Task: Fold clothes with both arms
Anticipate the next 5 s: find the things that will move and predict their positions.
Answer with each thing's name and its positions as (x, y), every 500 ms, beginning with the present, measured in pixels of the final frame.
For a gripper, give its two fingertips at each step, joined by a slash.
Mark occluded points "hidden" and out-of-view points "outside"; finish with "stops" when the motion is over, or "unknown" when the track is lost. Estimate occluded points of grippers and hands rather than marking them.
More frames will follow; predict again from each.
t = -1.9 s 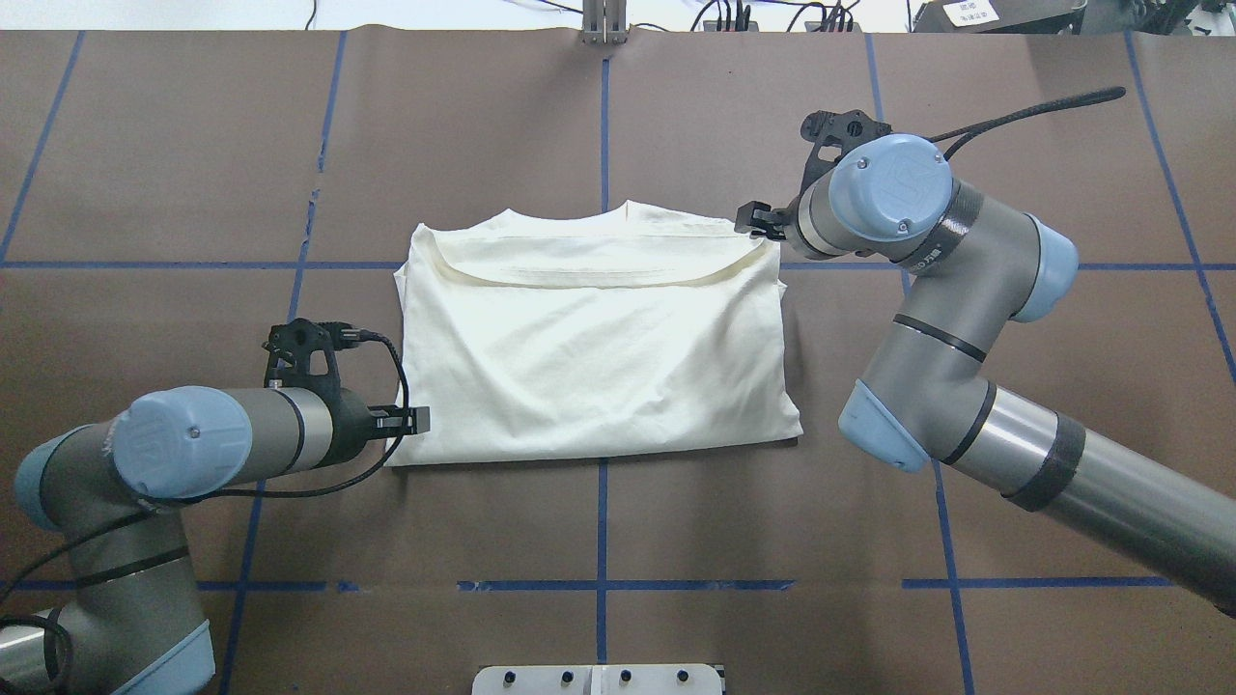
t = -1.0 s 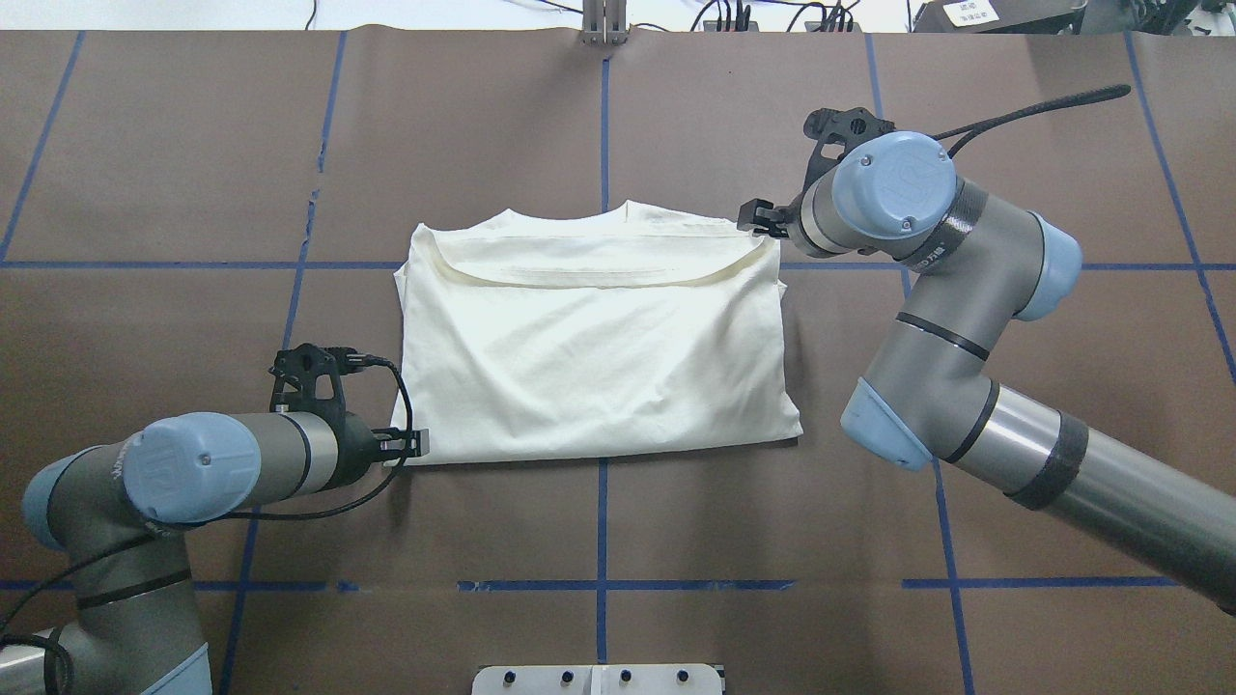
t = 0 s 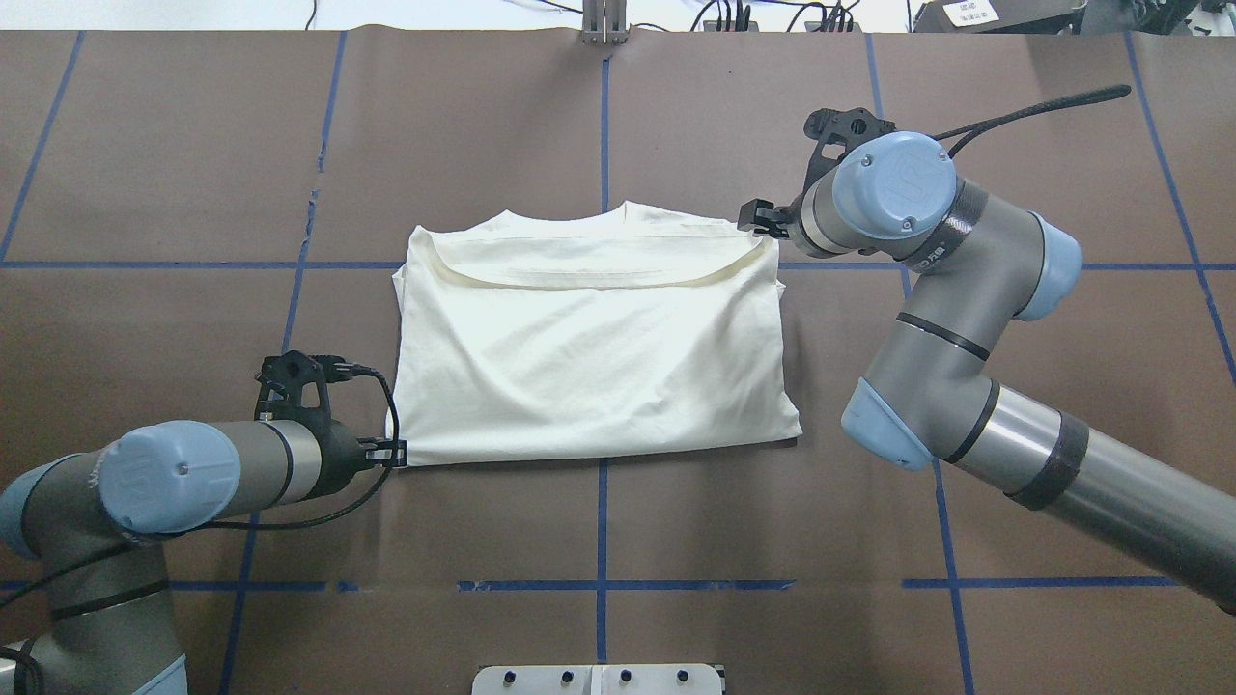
cream T-shirt: (593, 338) (551, 304) (509, 270) stops
robot's left gripper: (376, 437)/(377, 437) (308, 290)/(309, 290) (355, 138)/(356, 138) (376, 92)/(389, 95) (330, 90)/(385, 105) (320, 92)/(383, 110) (319, 97)/(382, 114) stops
robot's right gripper: (758, 231)/(828, 244) (760, 229)/(829, 243) (763, 224)/(832, 238) (750, 220)/(819, 236) (678, 223)/(735, 242) (634, 266)/(680, 282) (623, 298)/(663, 310) (618, 314)/(654, 325) (617, 324)/(652, 335) (629, 330)/(638, 333) (638, 325)/(640, 325)

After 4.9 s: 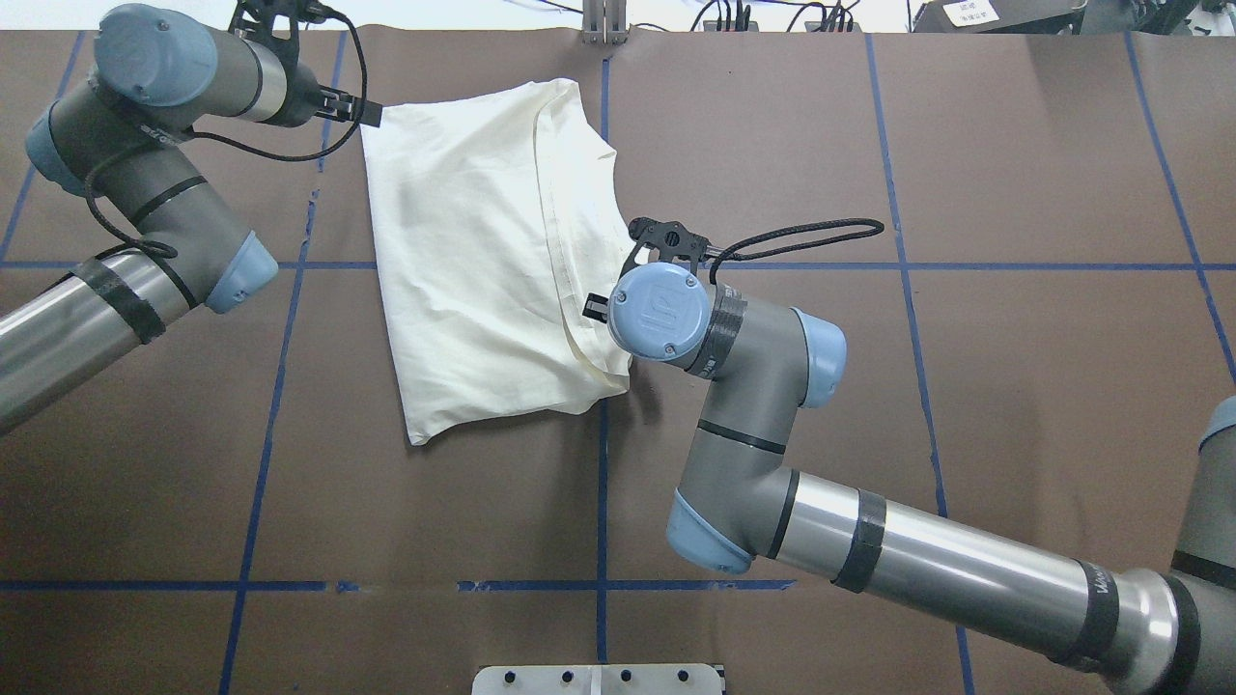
cream T-shirt: (496, 261) (536, 285) (577, 328) (577, 328) (577, 328) (577, 328) (577, 328) (579, 329) (588, 332) (599, 344) (599, 344)
robot's left gripper: (314, 102)/(377, 119) (315, 103)/(378, 120) (316, 102)/(379, 119) (325, 115)/(386, 131) (312, 164)/(369, 177) (308, 167)/(365, 180) (308, 167)/(366, 180) (307, 167)/(365, 180) (309, 169)/(367, 180) (308, 169)/(366, 180) (319, 168)/(378, 174)
robot's right gripper: (634, 326)/(635, 326) (681, 360)/(682, 361) (701, 424)/(710, 427) (671, 435)/(732, 437) (648, 458)/(718, 445) (659, 464)/(688, 456) (661, 470)/(680, 464) (669, 466)/(669, 466) (704, 468)/(704, 468) (697, 507)/(723, 507) (672, 435)/(749, 442)

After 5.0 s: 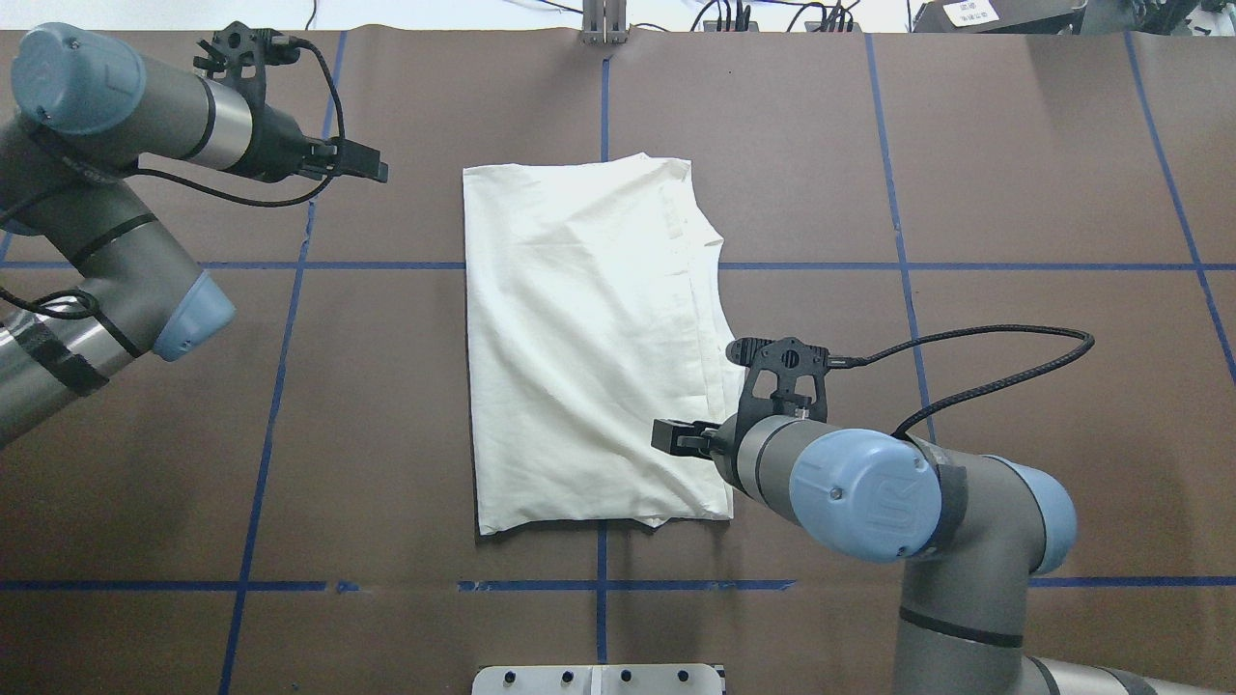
robot's left gripper: (321, 169)/(380, 175) (379, 285)/(439, 273) (424, 444)/(471, 415) (453, 505)/(492, 478) (466, 540)/(510, 513) (484, 533)/(523, 509) stops
robot's right gripper: (672, 431)/(748, 439) (702, 403)/(769, 426) (734, 382)/(795, 416) (742, 377)/(802, 412) stops

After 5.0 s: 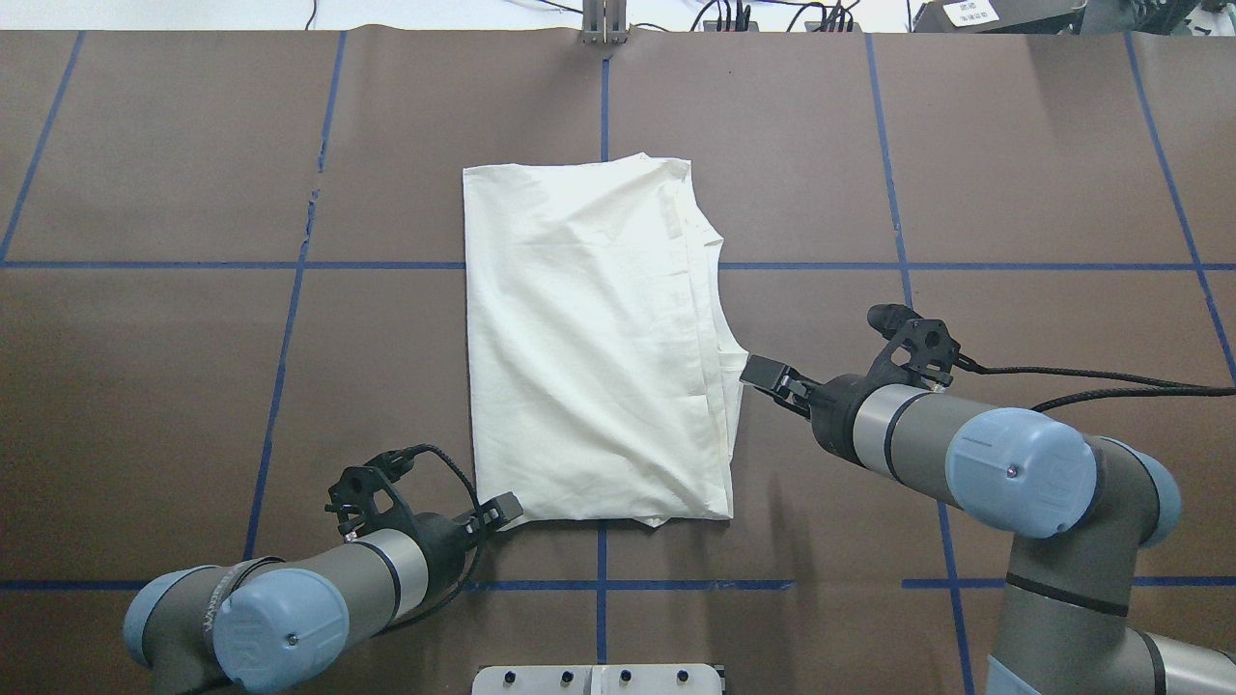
cream T-shirt: (599, 344) (599, 344) (599, 344) (599, 344) (599, 344) (599, 344) (599, 344) (598, 344) (597, 349) (597, 388) (591, 412)
robot's left gripper: (477, 528)/(517, 505) (482, 527)/(516, 507) (503, 516)/(507, 513) (511, 513)/(513, 512) (515, 513)/(516, 512) (515, 513)/(517, 512) (515, 513)/(517, 511) (516, 513)/(518, 512) (522, 512)/(524, 510) (500, 533)/(502, 531) (484, 460)/(487, 458)
robot's right gripper: (746, 374)/(806, 409) (746, 374)/(806, 409) (741, 376)/(799, 413) (698, 386)/(753, 424) (687, 407)/(742, 441) (690, 426)/(744, 457) (693, 432)/(734, 455) (709, 445)/(712, 447) (707, 433)/(710, 434) (727, 456)/(730, 458) (728, 425)/(731, 427)

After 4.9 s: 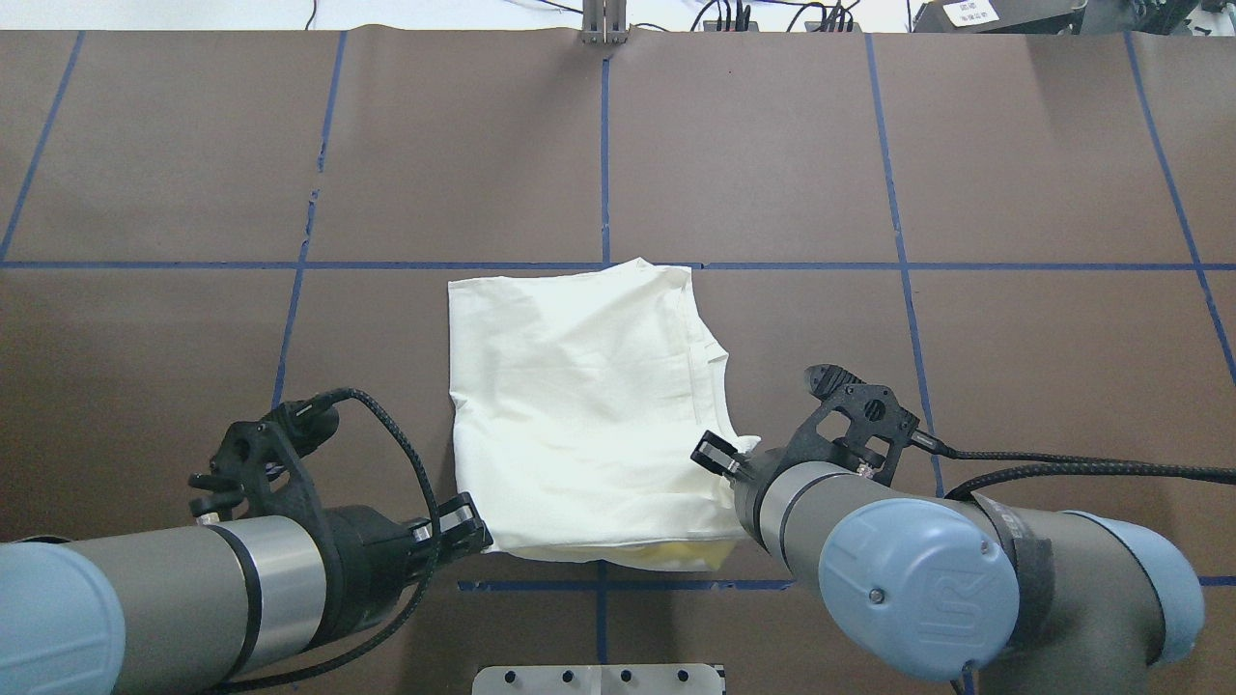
cream T-shirt: (591, 419) (592, 386) (593, 363) (592, 359) stops
robot's left gripper: (483, 493)/(486, 491) (477, 342)/(479, 341) (483, 300)/(486, 299) (483, 297)/(487, 295) (452, 289)/(506, 277) (432, 274)/(507, 264) (432, 273)/(506, 264) (432, 273)/(507, 263) (434, 278)/(508, 268) (448, 298)/(513, 306) (450, 319)/(500, 359)
robot's right gripper: (730, 444)/(733, 446) (713, 354)/(716, 356) (683, 321)/(686, 323) (683, 315)/(690, 318) (641, 291)/(693, 308) (603, 322)/(677, 333) (621, 333)/(692, 335) (655, 304)/(722, 305) (673, 248)/(722, 251) (692, 192)/(739, 196) (700, 183)/(772, 185)

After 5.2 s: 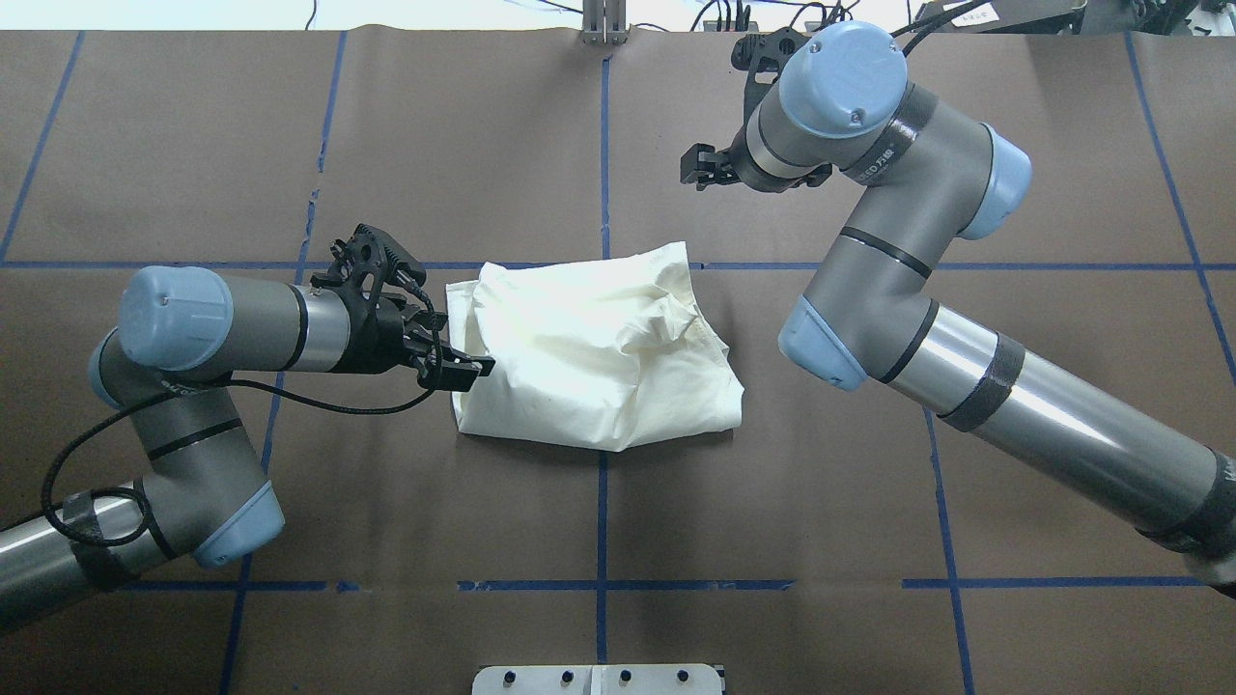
robot's left gripper: (449, 322)/(494, 364) (452, 333)/(489, 372) (469, 369)/(502, 406) (487, 395)/(519, 435) (489, 412)/(520, 454) (490, 442)/(514, 487) (484, 455)/(505, 500) (440, 397)/(462, 430) (479, 381)/(512, 375) (523, 419)/(556, 397) (509, 427)/(543, 404)

